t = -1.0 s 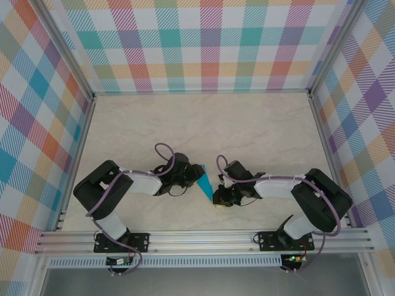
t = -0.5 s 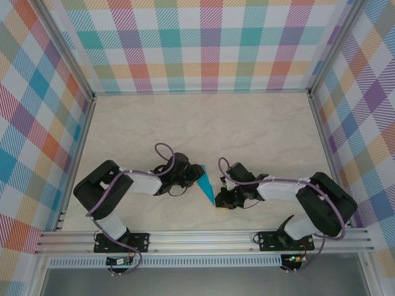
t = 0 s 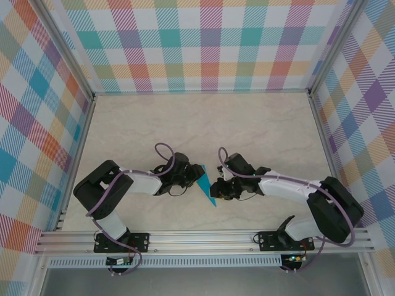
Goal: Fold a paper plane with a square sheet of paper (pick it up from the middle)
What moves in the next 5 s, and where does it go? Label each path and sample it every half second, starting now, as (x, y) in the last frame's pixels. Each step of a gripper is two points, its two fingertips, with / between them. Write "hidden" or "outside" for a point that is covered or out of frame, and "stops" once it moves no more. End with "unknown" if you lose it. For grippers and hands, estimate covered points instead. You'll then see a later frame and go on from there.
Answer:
robot's left gripper: (199, 178)/(204, 174) (199, 178)/(204, 174) (199, 177)/(204, 173) (197, 175)/(202, 171) (188, 166)/(193, 162) (175, 160)/(180, 155) (176, 175)/(188, 168) (188, 178)/(203, 175) (182, 183)/(190, 180) stops
robot's right gripper: (210, 196)/(213, 197) (204, 192)/(206, 193) (206, 195)/(207, 195) (206, 195)/(207, 196) (206, 196)/(207, 196) (204, 195)/(206, 196) (217, 172)/(224, 175) (219, 178)/(228, 182) (206, 180)/(215, 183) (201, 184)/(210, 186) (200, 188)/(207, 189)

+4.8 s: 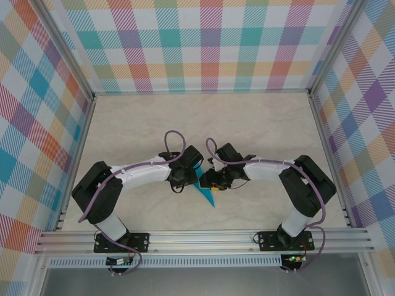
blue folded paper plane: (200, 181) (200, 181) (200, 182) (205, 170) (209, 163) stops
robot's left gripper: (184, 182)/(191, 180) (183, 183)/(191, 181) (183, 182)/(191, 180) (167, 174)/(175, 170) (157, 179)/(165, 173) (156, 180)/(164, 174) (156, 180)/(164, 174) (155, 180)/(164, 174) (121, 169)/(140, 159) (113, 164)/(134, 157) (122, 153)/(142, 150)
robot's right gripper: (200, 187)/(207, 188) (201, 188)/(207, 189) (201, 189)/(205, 190) (210, 171)/(210, 171) (211, 168)/(213, 168) (209, 170)/(214, 170) (207, 170)/(215, 169) (205, 164)/(219, 163) (254, 139)/(278, 142) (261, 147)/(283, 148) (259, 144)/(279, 143)

